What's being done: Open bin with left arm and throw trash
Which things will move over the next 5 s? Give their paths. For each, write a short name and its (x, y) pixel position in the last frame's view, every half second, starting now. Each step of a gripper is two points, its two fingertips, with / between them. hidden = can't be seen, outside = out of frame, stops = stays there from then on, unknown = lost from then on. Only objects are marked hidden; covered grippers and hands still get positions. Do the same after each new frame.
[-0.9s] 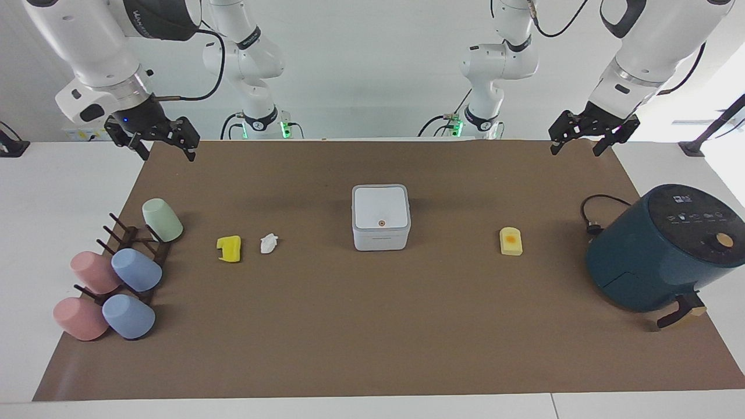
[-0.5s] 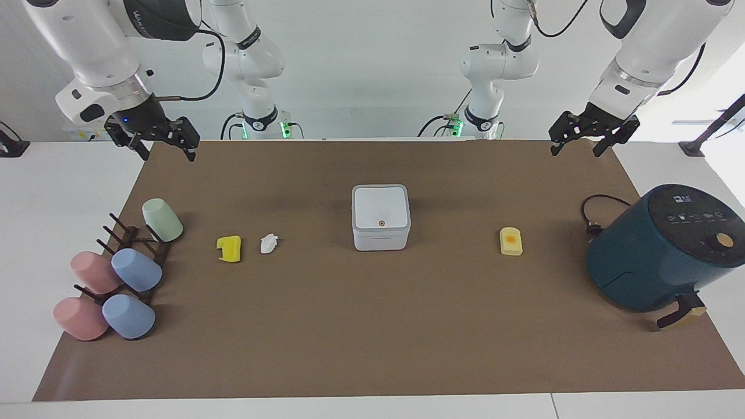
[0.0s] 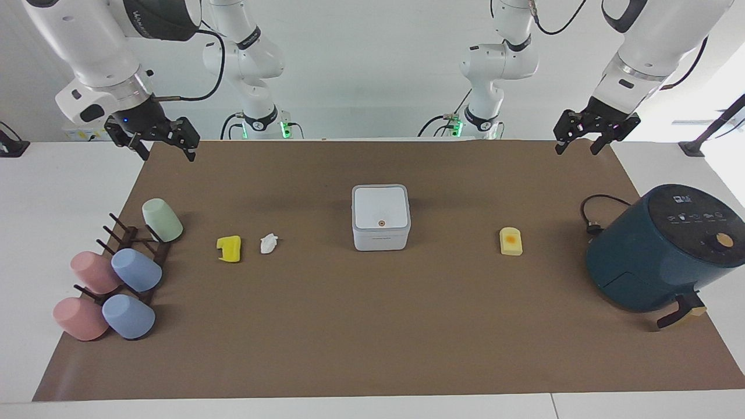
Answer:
white bin lid: (381, 206) (381, 206) (381, 206) (381, 206) (381, 204) (380, 194) (380, 182) stops
bright yellow scrap: (229, 248) (229, 248) (229, 248) (229, 248) (229, 248) (230, 249) (238, 248) (266, 238) (325, 226) (372, 217) (370, 219)
left gripper: (145, 159)/(192, 161) (148, 163)/(194, 164) (164, 190)/(209, 190) (199, 231)/(240, 228) (210, 249)/(248, 244) (214, 257)/(248, 252) (229, 254)/(251, 251) (262, 239)/(275, 237) (324, 225)/(333, 223) (369, 216)/(383, 217) (352, 215)/(385, 218)
right gripper: (559, 152)/(595, 154) (517, 171)/(524, 172) (444, 190)/(448, 190) (388, 215)/(391, 215) (385, 218)/(388, 218) (414, 193)/(420, 194) (469, 176)/(483, 177) (521, 176)/(553, 177) (539, 190)/(579, 192) (519, 227)/(556, 229) (501, 242)/(531, 244)

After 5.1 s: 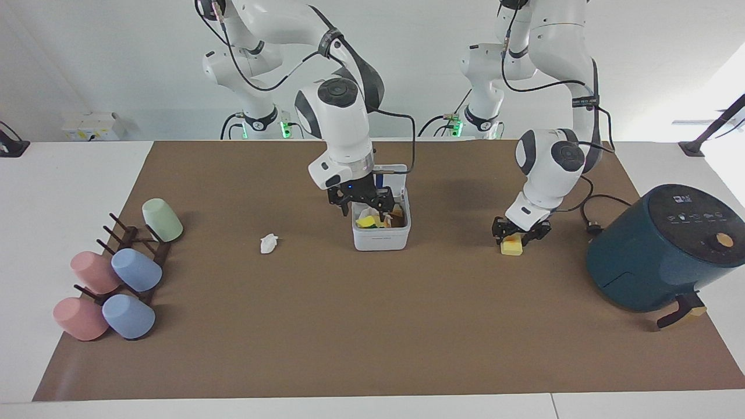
crumpled white paper: (269, 243) (269, 243) (269, 243) (268, 244) (266, 244) (277, 238) (331, 217) (372, 213) (381, 216) stops
pale yellow sponge: (510, 241) (493, 238) (443, 222) (398, 213) (390, 213) stops
left gripper: (346, 215)/(385, 218) (274, 243)/(313, 243) (255, 247)/(290, 245) (250, 248)/(279, 245) (258, 250)/(275, 248) (272, 241)/(283, 240) (328, 217)/(337, 215) (369, 214)/(378, 211) (342, 212)/(367, 213) (265, 205)/(307, 209) (185, 167)/(231, 169)
right gripper: (498, 242)/(525, 243) (488, 235)/(498, 236) (438, 217)/(448, 218) (392, 204)/(408, 205) (378, 195)/(414, 196) (400, 192)/(438, 192) (494, 191)/(534, 191) (538, 167)/(580, 167) (559, 155)/(602, 156) (567, 148)/(610, 149) (567, 148)/(610, 149)

